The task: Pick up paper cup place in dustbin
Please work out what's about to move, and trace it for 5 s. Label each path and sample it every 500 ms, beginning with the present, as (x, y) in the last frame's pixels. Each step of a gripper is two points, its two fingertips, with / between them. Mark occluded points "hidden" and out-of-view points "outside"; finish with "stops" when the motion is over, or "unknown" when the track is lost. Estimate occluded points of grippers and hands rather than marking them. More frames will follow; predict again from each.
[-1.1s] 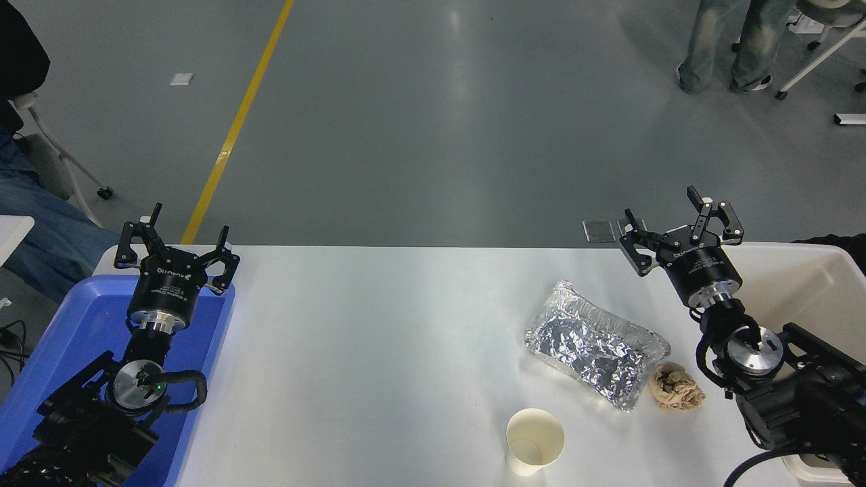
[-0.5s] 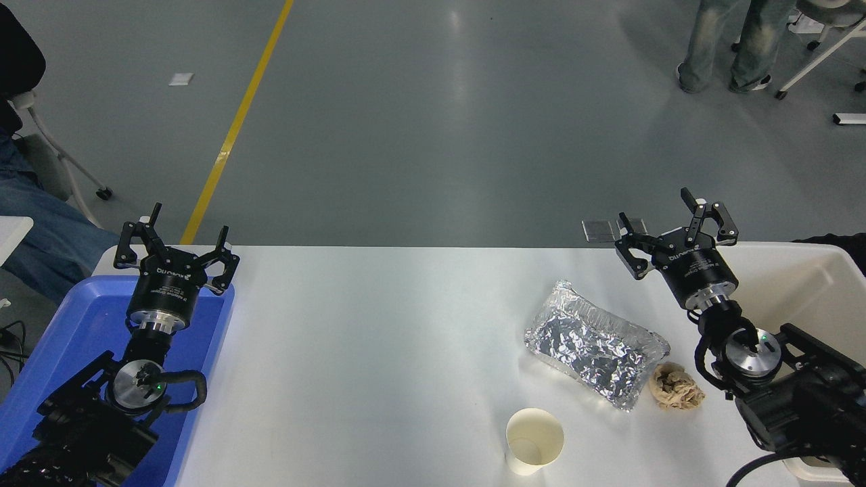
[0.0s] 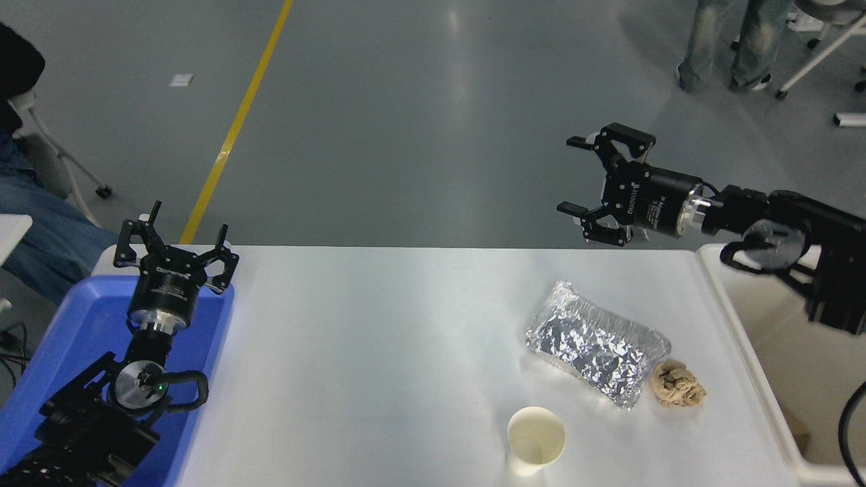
white paper cup: (534, 441) (534, 441) (534, 441) (534, 441) (534, 441) (534, 441) (534, 441) (536, 441) (539, 419) (542, 380) (571, 265)
robot's right gripper: (574, 143)/(562, 202) (572, 248)/(627, 265) (600, 234)/(676, 234) (514, 283)/(596, 276) (504, 314)/(584, 308) (512, 386)/(583, 390) (528, 426)/(587, 428) (571, 442)/(571, 442) (572, 451)/(572, 451) (574, 382)/(574, 382) (607, 274)/(607, 274)

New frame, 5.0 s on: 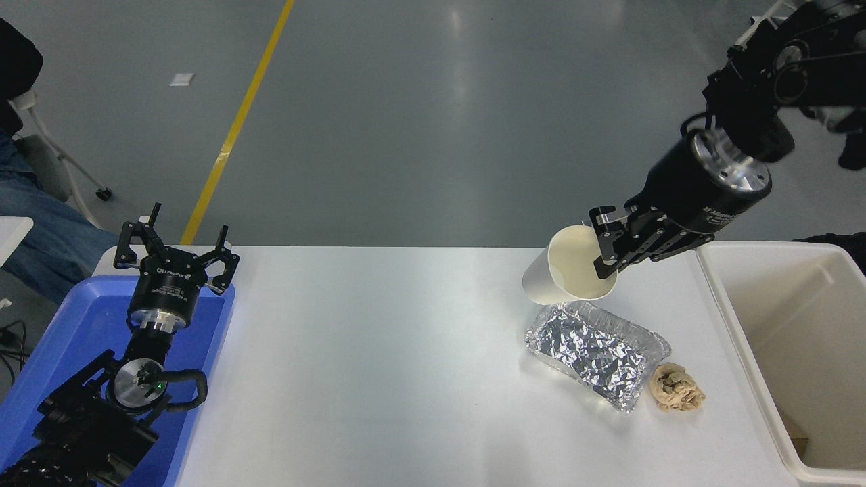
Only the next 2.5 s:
white paper cup: (571, 265) (574, 237) (758, 191) (850, 247) (845, 326) (820, 369)
robot's right gripper: (607, 275)/(607, 275) (613, 241)/(613, 241) (771, 197)/(771, 197) outside outside (818, 373)/outside

